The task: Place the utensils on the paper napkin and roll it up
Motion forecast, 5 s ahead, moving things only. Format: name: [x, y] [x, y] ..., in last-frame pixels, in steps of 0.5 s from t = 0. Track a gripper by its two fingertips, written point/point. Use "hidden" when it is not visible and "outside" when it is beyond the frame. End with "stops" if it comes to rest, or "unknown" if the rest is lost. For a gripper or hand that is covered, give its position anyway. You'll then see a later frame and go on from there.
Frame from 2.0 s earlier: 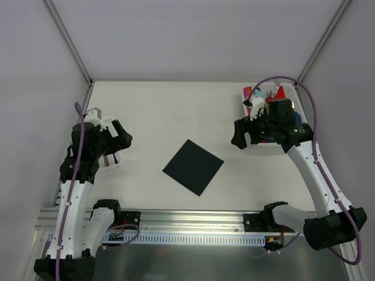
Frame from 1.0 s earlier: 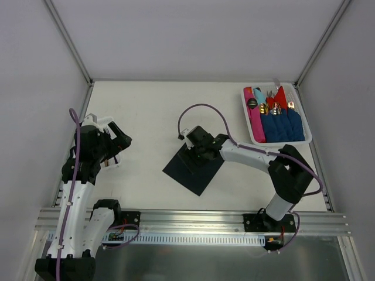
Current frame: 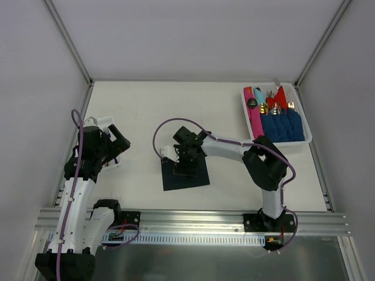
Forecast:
dark paper napkin: [185, 167] [185, 167] [185, 167] [185, 164] [184, 156] [185, 150] [188, 155] [187, 160] stops
robot's left gripper: [111, 153]/[129, 142] [111, 152]/[128, 140] [110, 152]/[127, 139] [110, 152]/[127, 139] [115, 154]/[132, 142] [116, 154]/[132, 143] [114, 152]/[131, 140] [109, 148]/[126, 136] [101, 133]/[107, 129] [101, 142]/[106, 138] [102, 143]/[108, 139]
robot's right gripper: [188, 177]/[187, 161] [180, 154]/[192, 143] [181, 162]/[197, 158] [181, 162]/[195, 157] [179, 156]/[191, 147] [180, 150]/[192, 142] [184, 157]/[195, 146] [181, 161]/[193, 149] [173, 144]/[186, 131] [187, 155]/[199, 145] [190, 159]/[201, 150]

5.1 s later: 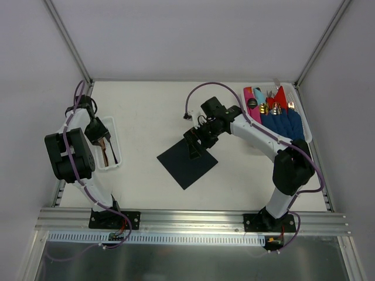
copper knife: [103, 149] [103, 149] [103, 149] [105, 147] [106, 146] [107, 146] [107, 146] [104, 144] [119, 131] [150, 139] [181, 148]
robot's left gripper: [102, 144]/[107, 141] [99, 147]/[106, 143] [101, 152]/[107, 149] [107, 146]/[108, 145] [106, 146]/[108, 145] [106, 148]/[109, 146] [106, 147]/[108, 146] [104, 145]/[105, 144] [120, 128]/[123, 128] [165, 142]/[167, 142] [186, 152]/[188, 152]
robot's right gripper: [190, 159]/[201, 150] [192, 160]/[202, 151] [193, 155]/[203, 147] [193, 154]/[204, 147] [194, 153]/[204, 146] [192, 152]/[203, 145] [193, 150]/[204, 144] [192, 151]/[203, 145] [196, 148]/[207, 143] [219, 137]/[231, 136] [225, 136]/[237, 136]

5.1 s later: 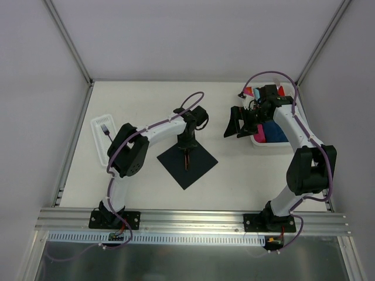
robot's left gripper: [186, 152]/[188, 152] [189, 152]/[191, 152] [191, 153]/[193, 153] [191, 154]/[193, 154] [191, 153]/[193, 153] [191, 153]/[193, 153] [189, 148]/[195, 147] [117, 124]/[120, 122] [102, 140]/[105, 139] [107, 137]/[110, 135] [109, 138]/[111, 137]

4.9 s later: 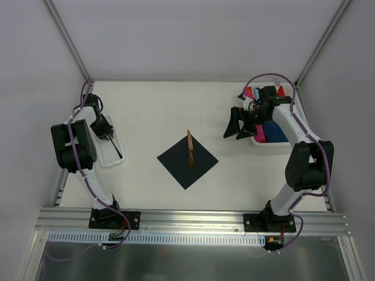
purple fork: [112, 141] [107, 137] [133, 128] [179, 145] [186, 149] stops
robot's left gripper: [109, 139]/[112, 137] [106, 135]/[107, 135] [140, 109]/[140, 109] [182, 141]/[183, 141] [188, 142]/[188, 142] [189, 145]/[189, 145] [188, 146]/[189, 146] [188, 146]/[190, 146] [186, 134]/[192, 133] [153, 131]/[159, 127] [147, 137]/[153, 133]
robot's right gripper: [224, 136]/[236, 138] [225, 137]/[237, 139] [225, 138]/[236, 140] [225, 138]/[236, 140] [225, 138]/[236, 140] [225, 138]/[236, 140] [225, 138]/[236, 140] [225, 138]/[236, 141] [223, 142]/[233, 142] [194, 175]/[197, 168] [184, 187]/[185, 181]

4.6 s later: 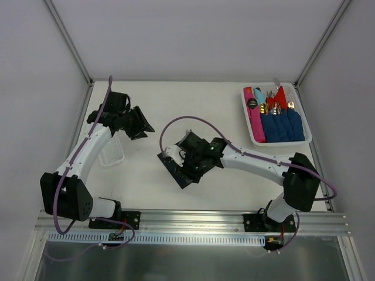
robot's left gripper: [148, 135]/[154, 130] [147, 137]/[153, 133] [145, 138]/[151, 134] [141, 140]/[148, 136] [136, 145]/[150, 135] [136, 150]/[152, 140] [140, 152]/[154, 143] [157, 154]/[161, 152] [169, 159]/[171, 158] [173, 160]/[174, 159] [175, 162]/[175, 162]
robot's right gripper: [188, 182]/[190, 174] [183, 187]/[184, 181] [182, 190]/[183, 184] [181, 185]/[181, 185] [181, 184]/[181, 184] [183, 170]/[183, 170] [185, 167]/[185, 167] [185, 163]/[185, 163] [187, 163]/[187, 163] stops

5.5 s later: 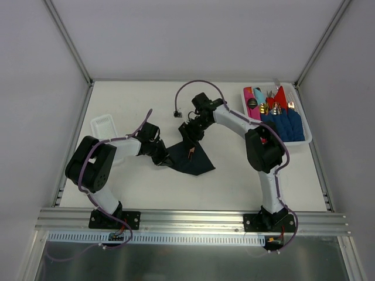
dark paper napkin: [187, 157] [192, 157] [196, 156] [195, 155] [188, 156] [184, 158] [183, 159] [184, 158] [185, 158] [183, 158] [182, 157]
copper knife: [192, 149] [192, 150] [195, 149] [194, 148] [188, 148] [184, 150] [185, 150] [185, 150] [186, 150] [184, 150] [183, 149]
purple fork: [190, 149] [189, 149] [191, 148] [190, 148] [184, 148] [181, 150] stops
robot's left gripper: [175, 164]/[175, 164] [179, 166]/[179, 166] [184, 166]/[185, 166] [185, 166]/[185, 166] [182, 169]/[182, 169] [175, 169]/[175, 169] [170, 167]/[170, 167] [170, 167]/[170, 167] [171, 167]/[171, 166] [167, 165]/[168, 165] [170, 166]/[171, 165]
robot's right gripper: [185, 151]/[189, 145] [201, 152]/[203, 150] [201, 164]/[201, 164] [202, 166]/[202, 166] [200, 164]/[200, 164] [196, 170]/[196, 170] [195, 172]/[195, 172] [196, 171]/[196, 171] [190, 169]/[190, 168] [190, 172]/[190, 172] [191, 172]/[191, 172]

